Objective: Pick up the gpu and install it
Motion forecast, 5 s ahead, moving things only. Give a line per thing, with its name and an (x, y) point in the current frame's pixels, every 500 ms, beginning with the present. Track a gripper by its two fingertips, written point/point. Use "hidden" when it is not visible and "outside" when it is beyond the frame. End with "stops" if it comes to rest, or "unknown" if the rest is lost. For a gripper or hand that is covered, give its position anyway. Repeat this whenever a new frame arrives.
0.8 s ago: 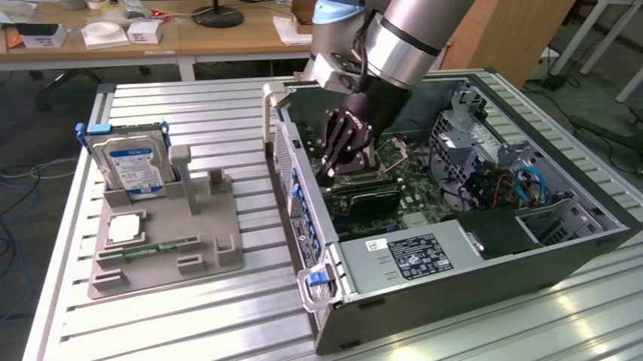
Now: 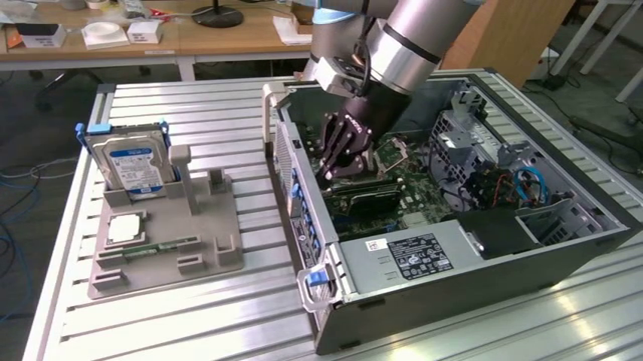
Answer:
gripper: (320, 189)/(320, 189) (317, 191)/(317, 191) (319, 191)/(319, 191) (321, 188)/(321, 188) (322, 187)/(322, 187) (322, 188)/(322, 188) (324, 191)/(324, 192) (325, 194)/(325, 194) (330, 195)/(330, 195) stops

